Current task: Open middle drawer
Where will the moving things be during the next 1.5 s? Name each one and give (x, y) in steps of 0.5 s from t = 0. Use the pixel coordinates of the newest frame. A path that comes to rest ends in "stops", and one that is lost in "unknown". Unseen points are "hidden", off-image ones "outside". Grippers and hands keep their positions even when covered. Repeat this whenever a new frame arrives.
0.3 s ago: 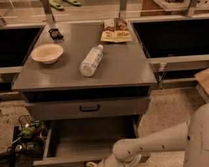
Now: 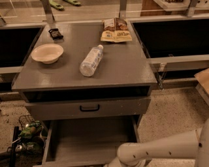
gray drawer: (92, 145) (92, 152) (92, 155) (92, 156)

